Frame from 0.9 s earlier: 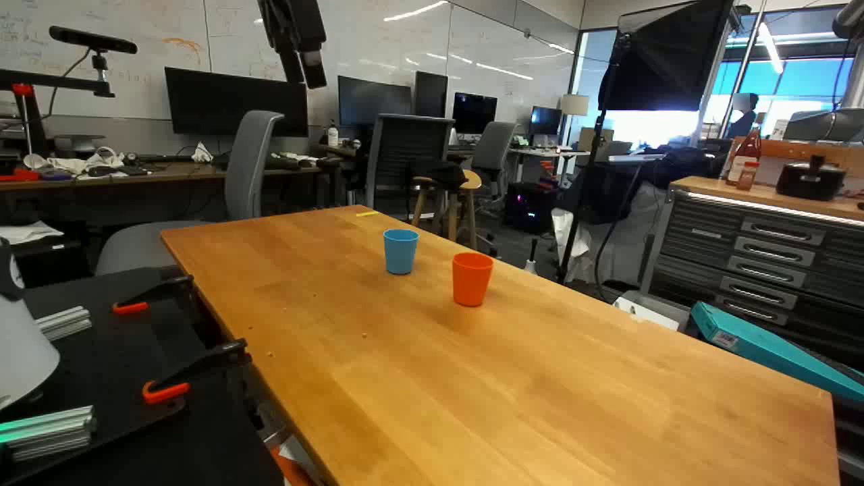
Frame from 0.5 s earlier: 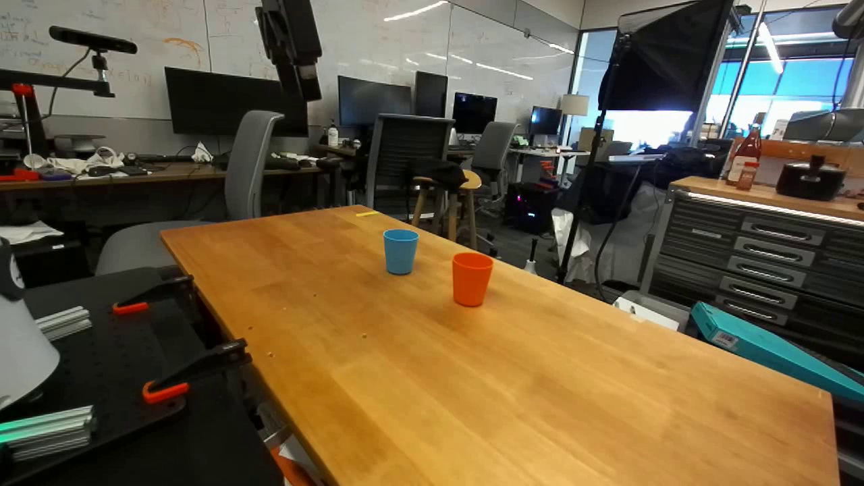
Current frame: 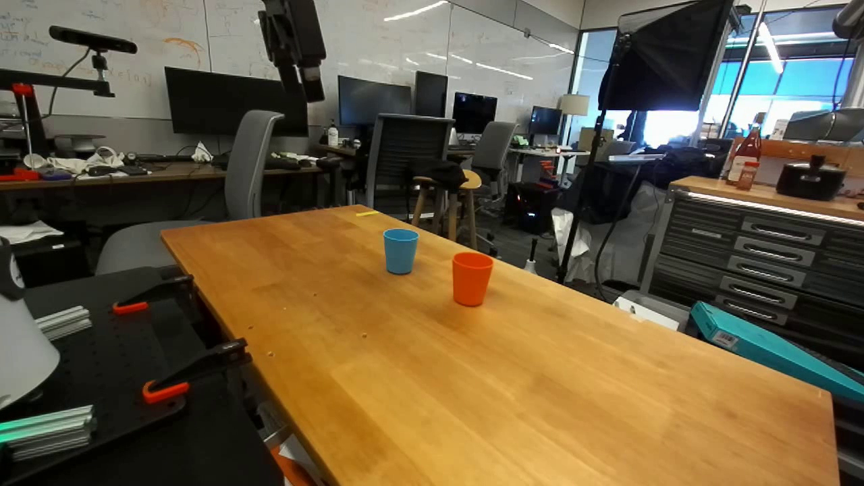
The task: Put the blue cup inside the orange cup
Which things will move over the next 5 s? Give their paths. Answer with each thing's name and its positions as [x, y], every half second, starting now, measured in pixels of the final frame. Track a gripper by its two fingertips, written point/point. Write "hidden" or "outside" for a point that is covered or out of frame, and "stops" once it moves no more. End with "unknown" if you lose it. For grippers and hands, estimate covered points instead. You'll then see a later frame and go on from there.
blue cup: [400, 251] [400, 251] [400, 251] [400, 251] [397, 248] [402, 243] [423, 239] [446, 218] [472, 208] [491, 217] [484, 231]
gripper: [316, 103]/[295, 99] [331, 150]/[309, 145] [370, 191]/[347, 189] [395, 224]/[374, 220] [392, 242]/[378, 236] [404, 240]/[400, 238] [427, 230]/[426, 229] [447, 205]/[446, 205] [477, 194]/[475, 194] [495, 206]/[493, 206] [484, 221]/[482, 220]

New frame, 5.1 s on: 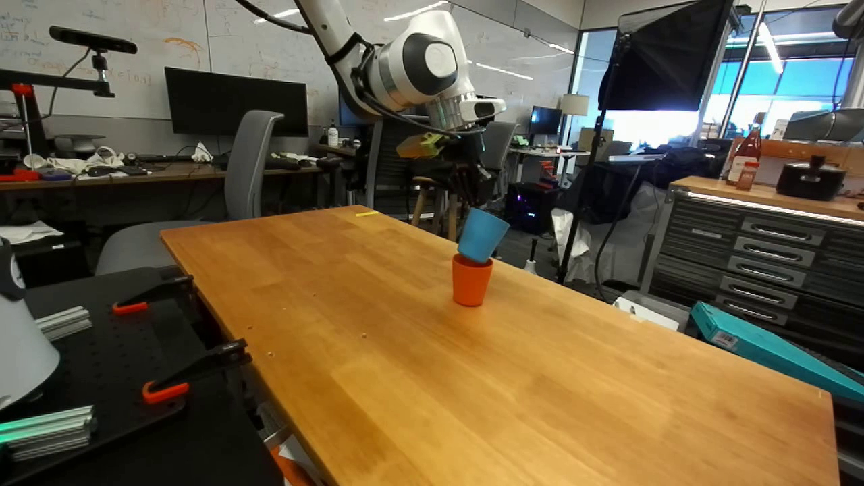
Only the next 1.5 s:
blue cup: [482, 235] [479, 247] [469, 264] [471, 265]
gripper: [483, 223]/[481, 222] [488, 223]/[486, 222] [495, 224]/[479, 219] [476, 212]/[451, 205]

